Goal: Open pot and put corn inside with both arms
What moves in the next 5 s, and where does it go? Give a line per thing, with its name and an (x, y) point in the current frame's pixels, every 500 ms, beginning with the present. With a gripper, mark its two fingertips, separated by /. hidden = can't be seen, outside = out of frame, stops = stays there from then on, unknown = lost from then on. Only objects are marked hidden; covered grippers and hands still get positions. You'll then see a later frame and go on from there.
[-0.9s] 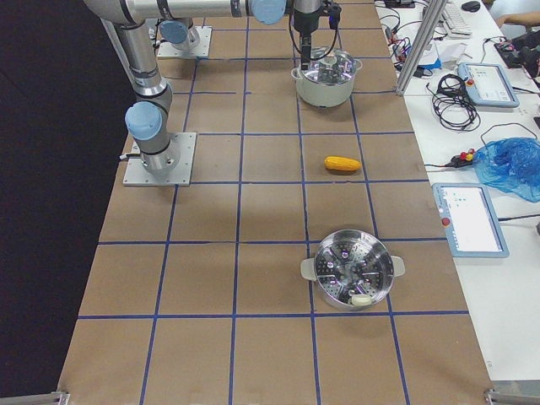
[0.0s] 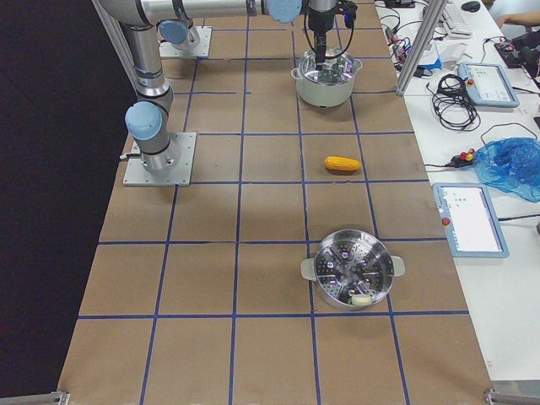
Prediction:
yellow corn cob: (343, 164) (343, 164) (343, 164) (343, 164) (343, 164) (345, 161) (344, 144) (341, 118) (339, 94) (339, 71) (337, 64)
left gripper: outside outside (320, 32)/(320, 26) (325, 57)/(325, 51) (324, 62)/(324, 58) (325, 61)/(325, 58) (326, 55)/(326, 52) (327, 46)/(327, 42) (326, 35)/(326, 32) (324, 31)/(324, 28) (322, 33)/(322, 29)
right gripper: (320, 69)/(320, 62) (335, 102)/(335, 94) (345, 134)/(345, 125) (344, 163)/(344, 154) (343, 171)/(343, 162) (344, 168)/(344, 160) (343, 151)/(344, 143) (340, 126)/(341, 118) (338, 102)/(339, 95) (338, 79)/(338, 72) (336, 71)/(336, 64)

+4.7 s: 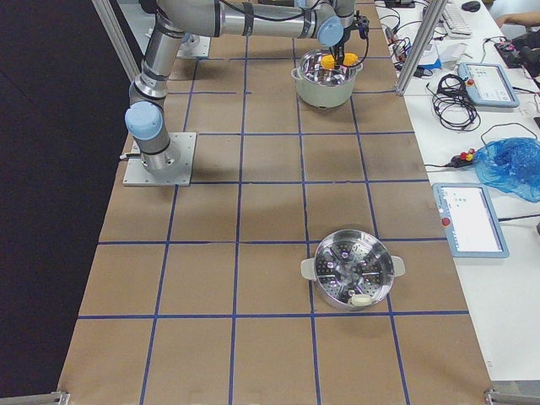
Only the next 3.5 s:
yellow corn cob: (339, 61) (335, 66) (331, 71) (328, 73) stops
right gripper: (338, 68)/(338, 62) (334, 73)/(334, 66) (332, 75)/(332, 68) (332, 71)/(332, 64) (329, 63)/(329, 57) (320, 59)/(320, 53) (309, 64)/(309, 57) (299, 68)/(299, 61)

